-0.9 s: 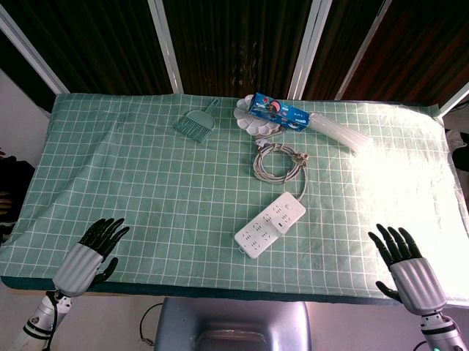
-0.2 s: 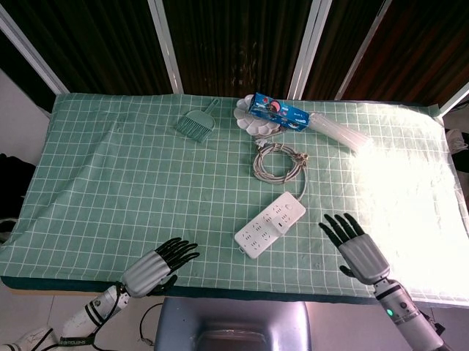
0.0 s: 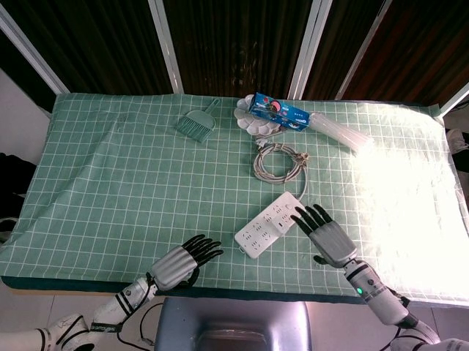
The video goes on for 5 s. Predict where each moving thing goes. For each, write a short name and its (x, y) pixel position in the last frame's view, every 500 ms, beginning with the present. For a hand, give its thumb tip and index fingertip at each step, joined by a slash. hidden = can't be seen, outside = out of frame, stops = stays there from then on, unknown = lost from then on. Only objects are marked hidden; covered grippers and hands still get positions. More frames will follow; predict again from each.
left robot hand: (198, 268)/(223, 252) (227, 262)/(249, 245) (237, 261)/(258, 243) (239, 262)/(260, 244) (239, 262)/(259, 245) (238, 262)/(259, 245) (238, 263)/(259, 245) (239, 262)/(260, 245) (238, 262)/(259, 245) (231, 255)/(253, 238) (222, 248)/(241, 228)
right robot hand: (314, 257)/(292, 216) (297, 249)/(273, 210) (293, 248)/(268, 209) (289, 246)/(265, 209) (282, 242)/(260, 210) (281, 239)/(264, 216) (280, 238)/(267, 220) (280, 238)/(268, 222) (283, 239)/(272, 224) (312, 243)/(302, 231) (333, 250)/(324, 240)

